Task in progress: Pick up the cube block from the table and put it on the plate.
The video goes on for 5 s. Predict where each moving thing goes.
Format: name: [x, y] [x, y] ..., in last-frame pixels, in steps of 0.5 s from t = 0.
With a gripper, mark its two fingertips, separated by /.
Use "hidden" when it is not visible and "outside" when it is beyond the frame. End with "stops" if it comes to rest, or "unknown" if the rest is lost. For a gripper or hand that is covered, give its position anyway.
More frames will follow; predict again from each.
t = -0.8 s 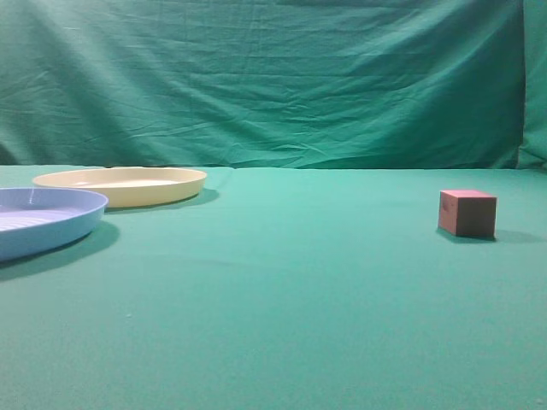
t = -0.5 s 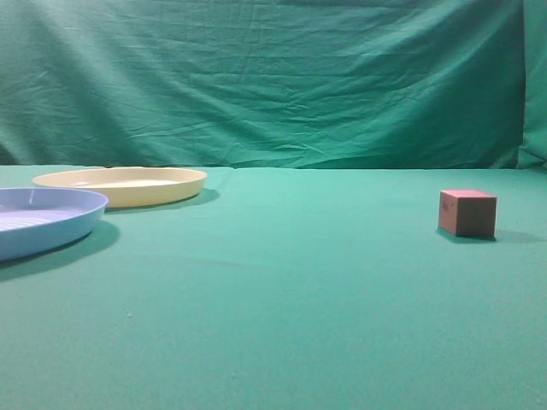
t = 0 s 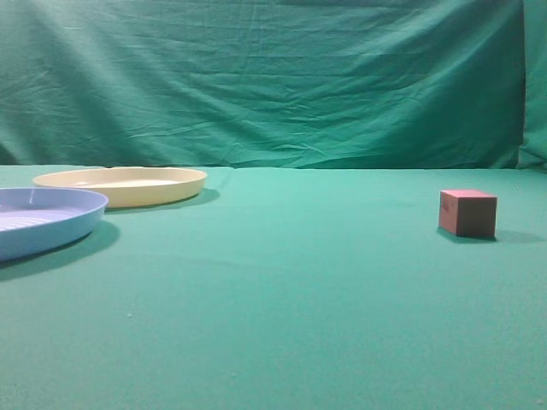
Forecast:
reddish-brown cube block: [468, 214] [468, 214] [468, 214] [468, 214] [468, 214] [450, 198] [366, 170] [197, 141] [133, 153] [129, 182] [129, 182]
robot's right gripper: outside outside outside outside [495, 120]/[541, 117] [451, 211]/[497, 203] [351, 109]/[369, 108] [163, 93]/[181, 94] [118, 169]/[158, 162] [173, 76]/[187, 75] outside

